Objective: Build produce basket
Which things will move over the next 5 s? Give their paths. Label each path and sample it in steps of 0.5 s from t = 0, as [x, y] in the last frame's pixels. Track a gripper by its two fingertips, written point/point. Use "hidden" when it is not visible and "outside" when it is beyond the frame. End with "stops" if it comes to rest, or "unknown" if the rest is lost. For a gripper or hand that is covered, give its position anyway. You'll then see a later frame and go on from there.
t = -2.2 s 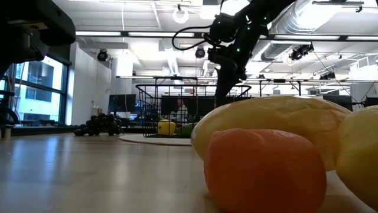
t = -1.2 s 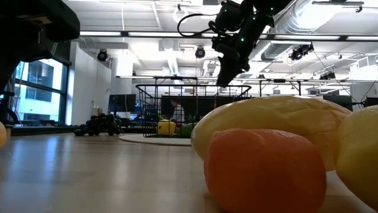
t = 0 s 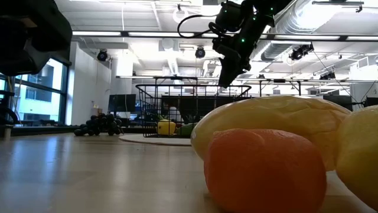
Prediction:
yellow-orange mango: hidden hidden [14, 123] [53, 118] [85, 127] stops
robot's left gripper: outside outside [50, 118]/[61, 114] [96, 101]/[100, 100] [90, 111]/[101, 109] [101, 98]/[114, 93] [129, 64]/[129, 55] [136, 54]/[124, 49] [149, 39]/[137, 32] [141, 61]/[126, 54] [137, 88]/[107, 80]

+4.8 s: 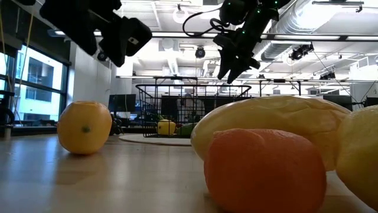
yellow-orange mango: [84, 128] [84, 128] [95, 128] [112, 119] [144, 79] [166, 53] [169, 67] [167, 91] [170, 116] [172, 125] [172, 125]
robot's left gripper: [136, 77]/[117, 71] [136, 119]/[87, 117] [133, 135]/[97, 139] [131, 130]/[113, 131] [153, 89]/[150, 86] [166, 55]/[170, 53] [169, 68]/[172, 68] [165, 88]/[168, 90] [163, 91]/[165, 93] [159, 72]/[160, 75] [155, 65]/[157, 67]
robot's right gripper: [220, 79]/[228, 83] [219, 79]/[227, 83] [219, 78]/[227, 82] [219, 79]/[227, 82] [219, 78]/[227, 82] [218, 78]/[226, 82] [219, 78]/[228, 83] [225, 82]/[237, 87] [249, 74]/[262, 76] [275, 86]/[289, 84] [290, 112]/[305, 110]

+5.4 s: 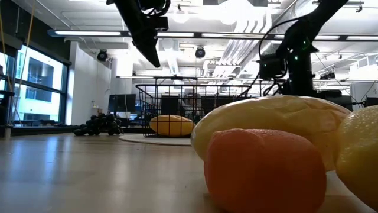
small orange fruit: hidden hidden hidden [232, 61] [219, 79] [216, 92] hidden hidden hidden hidden hidden
robot's left gripper: [155, 65]/[158, 67] [155, 65]/[157, 67] [146, 70]/[147, 70] [144, 72]/[144, 70] [145, 72]/[144, 70] [144, 72]/[145, 70] [138, 68]/[138, 64] [118, 39]/[117, 27] [88, 35]/[83, 18] [112, 34]/[111, 15] [125, 18]/outside
robot's right gripper: [297, 128]/[312, 126] [300, 137]/[309, 137] [264, 101]/[270, 102] [227, 61]/[231, 65] [214, 79]/[218, 83] [208, 91]/[217, 97] [204, 77]/[217, 88] [206, 68]/[218, 79] [207, 63]/[218, 75] [211, 50]/[222, 64] [219, 53]/[232, 66]

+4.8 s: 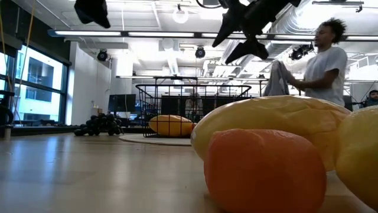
yellow lemon: hidden hidden hidden hidden hidden hidden hidden hidden hidden [217, 69] [199, 60]
robot's left gripper: [115, 31]/[112, 12] outside outside [200, 15]/outside [212, 70]/[215, 63] [220, 105]/[224, 105] [215, 122]/[221, 127] [215, 129]/[220, 135] [214, 135]/[217, 138] [220, 106]/[223, 105] [197, 57]/[202, 56]
robot's right gripper: [214, 48]/[225, 62] [221, 49]/[235, 62] [233, 33]/[246, 47] [244, 20]/[256, 33] [246, 31]/[259, 42] [248, 33]/[261, 44] [248, 33]/[261, 45] stops

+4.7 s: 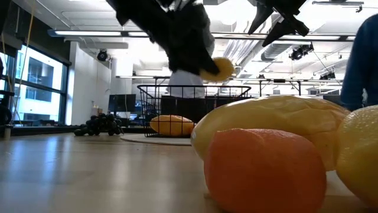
yellow lemon: [217, 69] [187, 54] [175, 75] [170, 85] hidden hidden hidden hidden hidden hidden hidden
green lime: hidden hidden hidden hidden hidden hidden hidden hidden [288, 90] [252, 75] [215, 59]
robot's left gripper: [215, 81]/[219, 78] [183, 59]/[188, 58] [169, 79]/[174, 79] [163, 85]/[167, 86] [160, 85]/[166, 87] [161, 76]/[167, 78] [157, 69]/[162, 69] [147, 68]/[150, 68] [129, 69]/[132, 69] [124, 69]/[129, 68] [124, 70]/[132, 67]
robot's right gripper: [249, 35]/[262, 46] [250, 36]/[262, 46] [252, 38]/[265, 48] [284, 66]/[305, 73] [297, 91]/[326, 99] [316, 113]/[349, 119] [319, 133]/[351, 136] [314, 129]/[329, 131] [285, 78]/[297, 81] [247, 48]/[256, 52] [209, 43]/[214, 48]

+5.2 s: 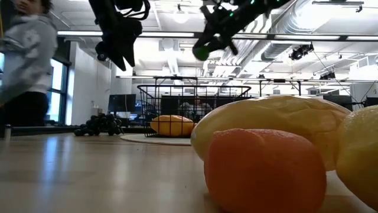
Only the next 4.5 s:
green lime: [201, 53] [185, 80] [174, 106] [183, 119] [188, 121] stops
robot's left gripper: [124, 70]/[133, 67] [125, 69]/[135, 65] [126, 69]/[134, 65] [118, 71]/[124, 67] [112, 68]/[114, 63] [89, 63]/[86, 58] [27, 46]/[21, 36] outside outside outside
robot's right gripper: [196, 48]/[200, 53] [172, 80]/[176, 84] [167, 95]/[173, 101] [165, 84]/[176, 97] [176, 51]/[188, 66] [174, 26]/[187, 46] [173, 6]/[187, 34] outside/[190, 16] outside/[198, 21] outside/[199, 21]

